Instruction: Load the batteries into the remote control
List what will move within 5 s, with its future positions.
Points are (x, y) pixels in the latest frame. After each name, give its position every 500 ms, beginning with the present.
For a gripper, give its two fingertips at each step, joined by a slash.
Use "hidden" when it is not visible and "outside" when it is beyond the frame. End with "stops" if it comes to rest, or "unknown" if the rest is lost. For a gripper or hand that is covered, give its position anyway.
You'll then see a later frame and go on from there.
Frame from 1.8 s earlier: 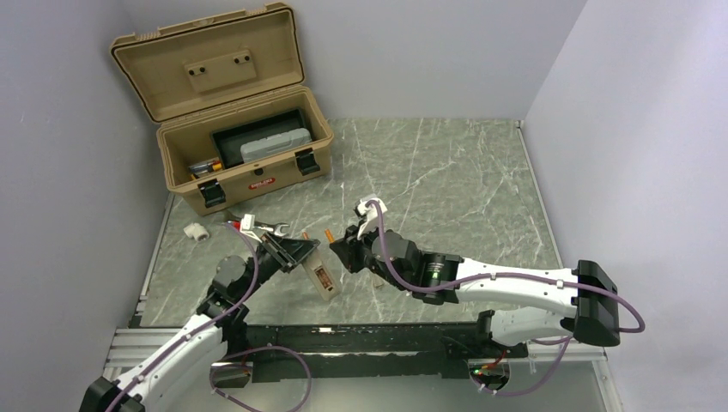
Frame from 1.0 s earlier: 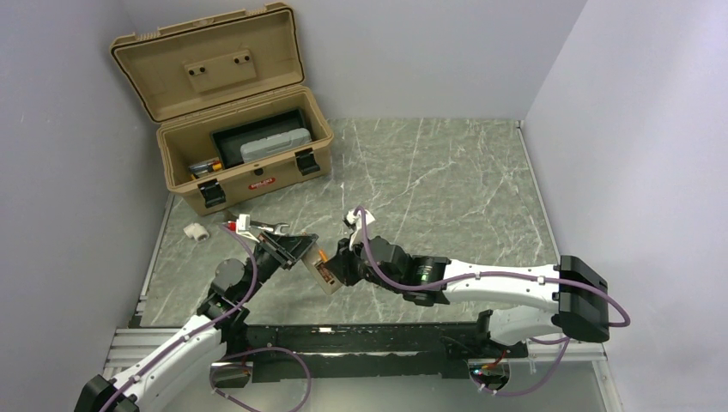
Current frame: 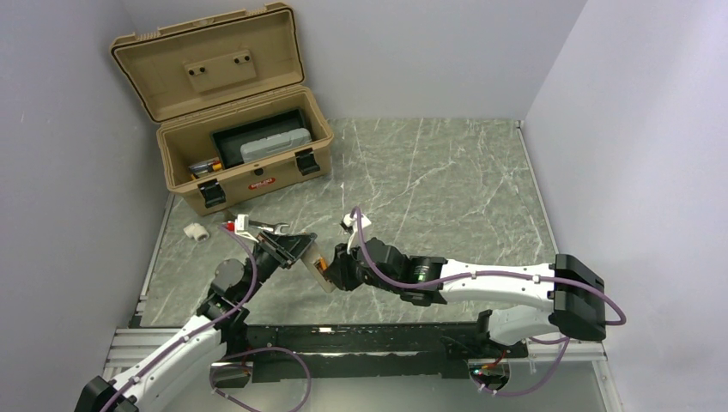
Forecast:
orange battery: (324, 265) (322, 268) (322, 274) (322, 278) (323, 280) (322, 281) (320, 280) (314, 275) (314, 279) (325, 283) (342, 289)
robot's left gripper: (313, 235)/(314, 233) (312, 235)/(314, 234) (312, 236)/(313, 236) (314, 240)/(316, 239) (314, 243)/(316, 242) (315, 242)/(317, 242) (316, 243)/(318, 243) (308, 238)/(312, 237) (314, 241)/(320, 242) (326, 244)/(334, 247) (318, 243)/(325, 245)
robot's right gripper: (324, 272)/(328, 269) (321, 272)/(328, 268) (328, 263)/(337, 257) (324, 275)/(330, 270) (320, 280)/(326, 276) (318, 278)/(324, 274) (316, 281)/(321, 278) (330, 264)/(339, 260) (347, 265)/(356, 261) (355, 264)/(365, 261) (364, 264)/(374, 262)

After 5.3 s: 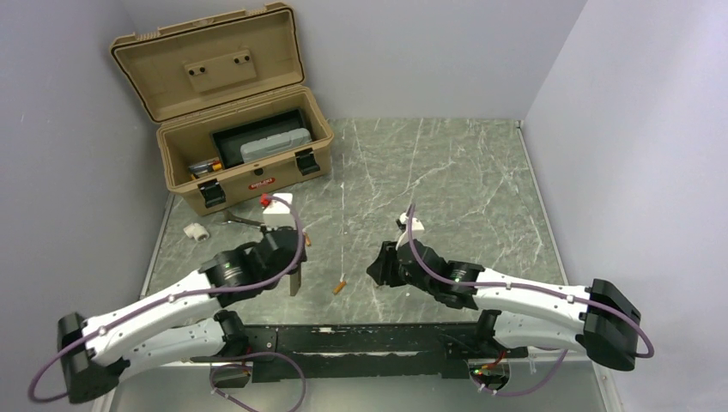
beige remote control: (296, 271) (292, 272) (286, 274) (282, 277) (281, 278) (281, 278) (280, 279) (280, 279) (295, 273) (319, 266) (330, 266)
orange battery: (339, 287) (339, 287) hidden hidden hidden hidden hidden hidden (351, 258) (359, 261) (353, 263)
robot's left gripper: (295, 236)/(303, 236) (294, 237)/(301, 237) (281, 239)/(288, 239) (281, 241)/(288, 242) (280, 242)/(287, 243) (280, 243)/(287, 243) (279, 244)/(286, 244) (280, 244)/(286, 244) (302, 236)/(308, 236) (323, 229)/(327, 231) (341, 228)/(344, 230)
robot's right gripper: (368, 269)/(378, 268) (346, 280)/(359, 280) (336, 284)/(350, 285) (335, 284)/(350, 284) (339, 284)/(344, 283) (338, 284)/(344, 283) (340, 283)/(343, 282) (352, 278)/(352, 278) (352, 248)/(352, 248) (359, 258)/(360, 258) (357, 271)/(357, 271)

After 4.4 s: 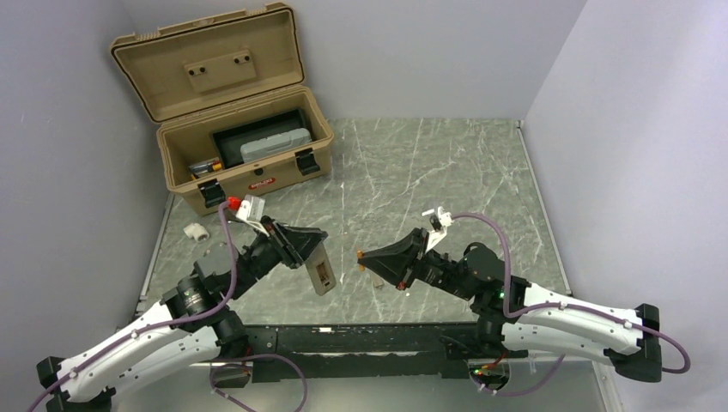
beige remote control: (317, 266) (328, 266) (339, 265) (336, 264) stops
orange battery: (361, 261) (354, 262) (347, 264) (341, 264) (338, 263) (336, 263) (338, 263) (337, 265) stops
robot's left gripper: (321, 229)/(326, 231) (341, 228)/(344, 230) (341, 227)/(344, 229) (335, 225)/(338, 226) (332, 228)/(336, 228) (329, 228)/(333, 228) (328, 230)/(332, 230) (328, 232)/(332, 232) stops
robot's right gripper: (360, 256)/(360, 256) (357, 272)/(357, 271) (348, 263)/(348, 263) (341, 261)/(341, 260) (337, 261)/(337, 261) (337, 261)/(338, 260) (338, 259)/(341, 254) (337, 261)/(339, 256) (337, 262)/(340, 258) (337, 264)/(339, 260) (336, 268)/(338, 264)

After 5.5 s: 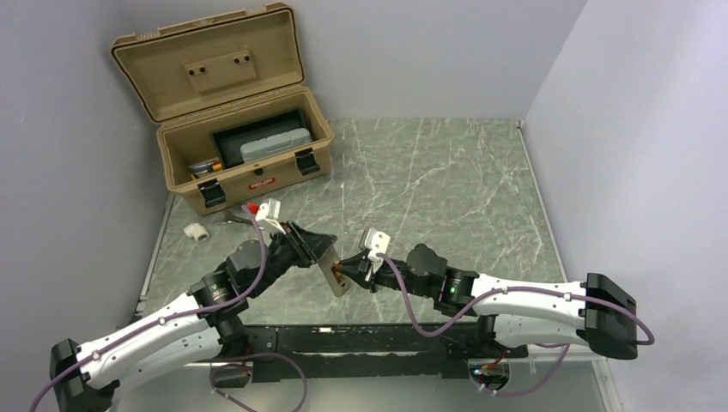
robot's right gripper: (336, 268)/(338, 264) (337, 267)/(338, 262) (337, 264)/(340, 258) (338, 263)/(340, 257) (338, 264)/(340, 259) (338, 265)/(341, 257) (339, 264)/(341, 258) (338, 266)/(343, 255) (342, 262)/(347, 253) (346, 256)/(351, 251) (352, 256)/(357, 251)

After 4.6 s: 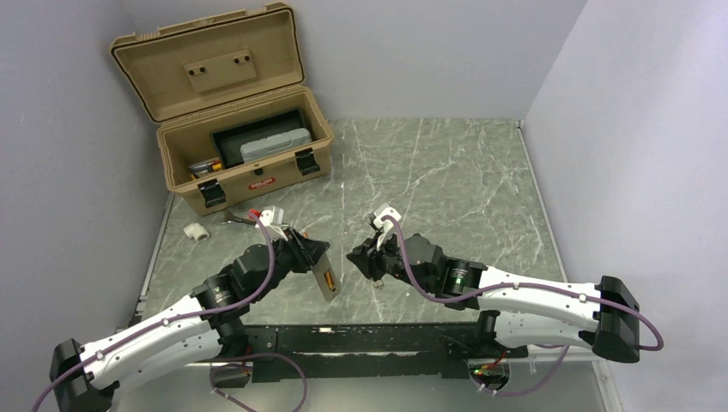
beige remote control: (324, 274) (323, 274) (326, 275) (329, 275) (320, 277) (312, 274) (305, 272) stops
orange battery: (329, 280) hidden hidden (354, 287) (367, 292) (367, 292) (366, 292) hidden hidden hidden (346, 264)
robot's left gripper: (322, 242)/(327, 242) (325, 243)/(331, 244) (332, 245)/(339, 247) (336, 246)/(343, 248) (320, 243)/(327, 244) (310, 240)/(317, 241) (306, 239)/(313, 240) (305, 241)/(312, 241) (304, 239)/(311, 239) stops
robot's right gripper: (348, 254)/(353, 249) (355, 255)/(360, 251) (362, 254)/(367, 250) (374, 251)/(380, 248) (375, 259)/(382, 257) (372, 280)/(381, 280) (361, 286)/(371, 286) (359, 289)/(368, 289) (362, 288)/(367, 288) (362, 286)/(364, 285) (348, 265)/(349, 264)

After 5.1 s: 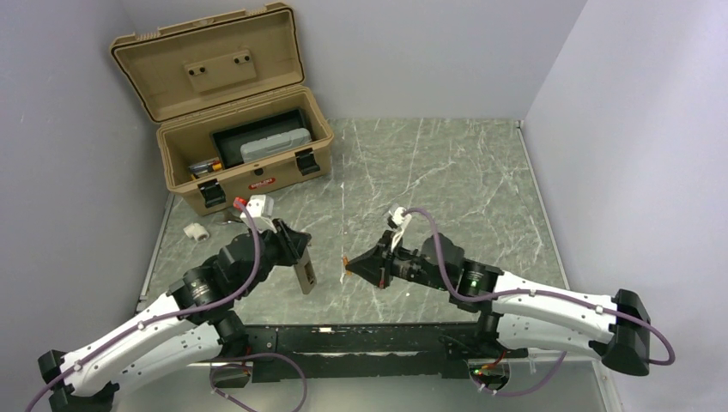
beige remote control: (303, 267) (314, 265) (325, 263) (328, 263) (330, 264) (329, 264) (328, 263) (325, 263) (322, 262) (325, 268) (331, 276)
orange battery: (346, 264) (345, 266) (345, 267) (344, 273) (343, 279) (338, 274) (331, 264) (329, 266) (327, 266) (335, 274) (348, 285)
robot's left gripper: (302, 234)/(308, 234) (309, 232)/(314, 232) (319, 233)/(323, 233) (322, 229)/(326, 229) (326, 231)/(329, 231) (324, 230)/(328, 230) (323, 229)/(326, 229) (321, 230)/(324, 229) (317, 230)/(322, 230) (323, 242)/(330, 243) (341, 247)/(348, 249)
robot's right gripper: (347, 265)/(348, 264) (350, 277)/(350, 275) (347, 268)/(348, 266) (345, 282)/(345, 280) (345, 289)/(345, 286) (339, 259)/(340, 257) (333, 258)/(333, 257) (333, 259)/(333, 259) (336, 258)/(338, 255) (358, 256)/(361, 252) (375, 252)/(382, 249)

